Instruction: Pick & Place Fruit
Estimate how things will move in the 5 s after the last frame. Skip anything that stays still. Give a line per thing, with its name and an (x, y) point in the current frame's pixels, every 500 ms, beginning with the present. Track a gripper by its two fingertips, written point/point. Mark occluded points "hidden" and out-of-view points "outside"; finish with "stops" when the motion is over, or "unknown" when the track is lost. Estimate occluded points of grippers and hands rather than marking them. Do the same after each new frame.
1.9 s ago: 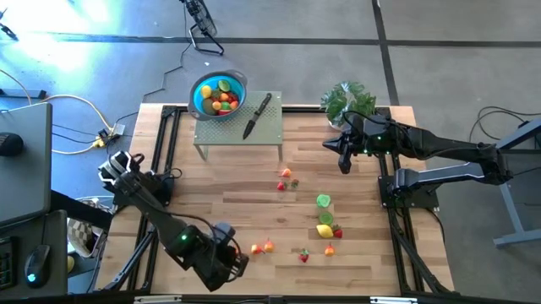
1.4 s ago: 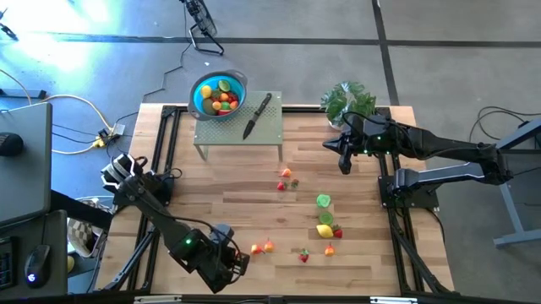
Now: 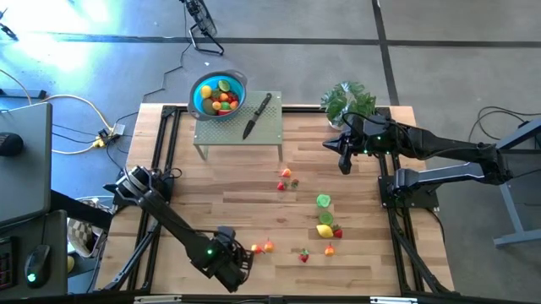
small red-orange peach: hidden hidden hidden hidden hidden hidden hidden hidden (212, 187) (211, 154) hidden
robot's left gripper: (227, 253)/(239, 255) (231, 256)/(243, 258) (233, 252)/(245, 253) (231, 253)/(243, 255) (232, 254)/(240, 255) (234, 255)/(241, 256) (231, 244)/(238, 245) (219, 222)/(227, 224) (213, 187)/(220, 191) (209, 147)/(215, 152) (207, 112)/(214, 116)
robot's right gripper: (323, 144)/(323, 144) (323, 144)/(323, 144) (323, 144)/(323, 144) (323, 144)/(323, 144) (323, 144)/(323, 144) (323, 144)/(323, 144) (323, 144)/(323, 144) (323, 144)/(323, 144) (324, 138)/(324, 138) (324, 138)/(324, 138) (327, 125)/(327, 125)

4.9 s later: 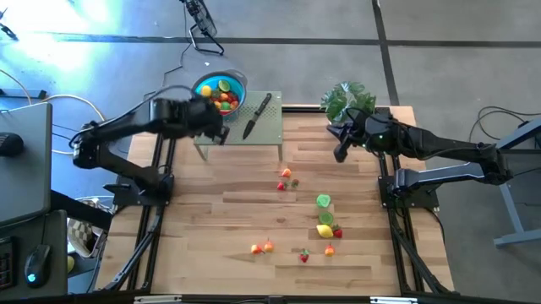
robot's left gripper: (206, 119)/(213, 123) (195, 99)/(203, 101) (204, 101)/(210, 103) (203, 101)/(212, 104) (198, 98)/(207, 101) (203, 100)/(204, 100) (214, 101)/(214, 101) (231, 128)/(231, 128) (241, 166)/(241, 166) (246, 191)/(246, 191) (255, 200)/(255, 200)

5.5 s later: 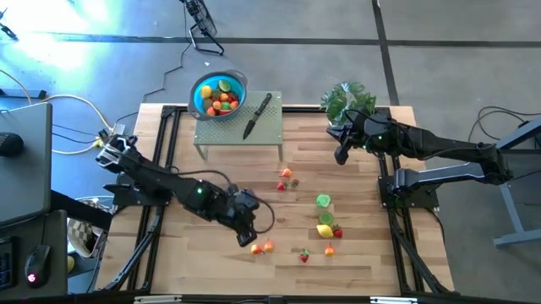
robot's left gripper: (255, 218)/(255, 218) (252, 235)/(252, 236) (250, 229)/(252, 237) (255, 229)/(259, 246) (253, 239)/(257, 255) (254, 243)/(258, 259) (255, 243)/(259, 259) (255, 245)/(258, 257) (255, 249)/(257, 256) stops

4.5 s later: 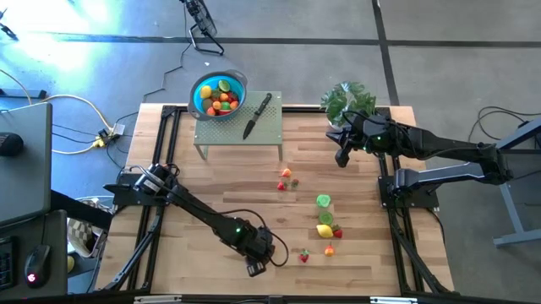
small red-orange peach: hidden hidden hidden (265, 193) (260, 172) hidden hidden hidden hidden hidden hidden
robot's left gripper: (253, 251)/(256, 258) (252, 247)/(254, 254) (254, 239)/(256, 246) (263, 206)/(266, 213) (261, 171)/(263, 177) (252, 134)/(256, 139) (237, 96)/(242, 99) (221, 80)/(227, 82) (225, 92)/(231, 94) stops
robot's right gripper: (326, 134)/(326, 134) (326, 134)/(326, 134) (326, 134)/(326, 134) (326, 134)/(326, 134) (326, 134)/(326, 134) (326, 133)/(326, 133) (328, 120)/(328, 120) (318, 123)/(318, 123) (311, 122)/(311, 122) stops

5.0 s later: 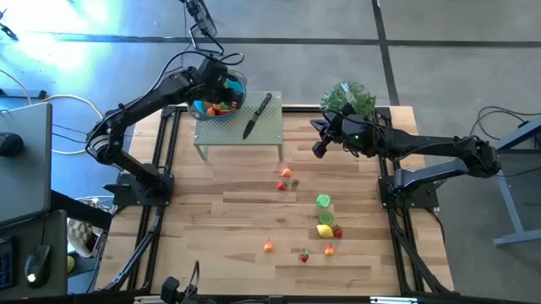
robot's left gripper: (227, 95)/(233, 97) (226, 94)/(235, 97) (227, 92)/(234, 95) (233, 102)/(233, 102) (234, 115)/(234, 115) (238, 130)/(238, 130) (246, 151)/(246, 151) (256, 161)/(256, 161) (259, 166)/(259, 166) stops
robot's right gripper: (311, 122)/(311, 122) (311, 122)/(311, 122) (311, 122)/(311, 122) (311, 122)/(311, 122) (309, 128)/(309, 128) (312, 152)/(312, 152) (311, 177)/(311, 177) (321, 185)/(321, 185) (325, 192)/(325, 192) (323, 206)/(322, 197) (326, 202)/(322, 185)

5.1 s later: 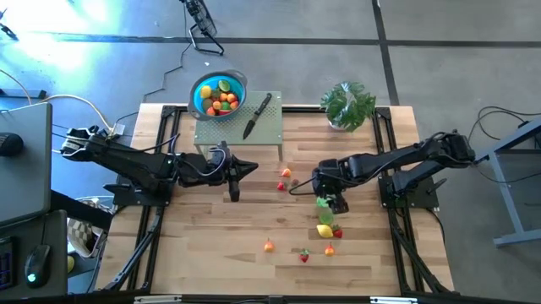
bright green toy fruit: (323, 201) (323, 202) (323, 203) hidden hidden hidden hidden (287, 186) (280, 172) (277, 157) (277, 143)
yellow lemon: (325, 231) (325, 231) (325, 231) (320, 236) (317, 241) (316, 244) (317, 244) (317, 243) (320, 239) (321, 234) (322, 229)
robot's left gripper: (258, 166)/(258, 166) (258, 166)/(258, 166) (258, 167)/(258, 167) (258, 167)/(258, 167) (258, 168)/(258, 168) (258, 168)/(258, 168) (258, 168)/(258, 168) (253, 161)/(253, 161) (247, 155)/(247, 155) (254, 139)/(254, 139) (261, 144)/(261, 144)
robot's right gripper: (327, 202)/(323, 185) (328, 205)/(323, 189) (326, 208)/(320, 193) (323, 211)/(318, 196) (324, 209)/(319, 196) (324, 207)/(320, 196) (308, 202)/(304, 189) (289, 195)/(285, 181) (278, 181)/(274, 166) (273, 158)/(272, 142) (273, 150)/(273, 134)

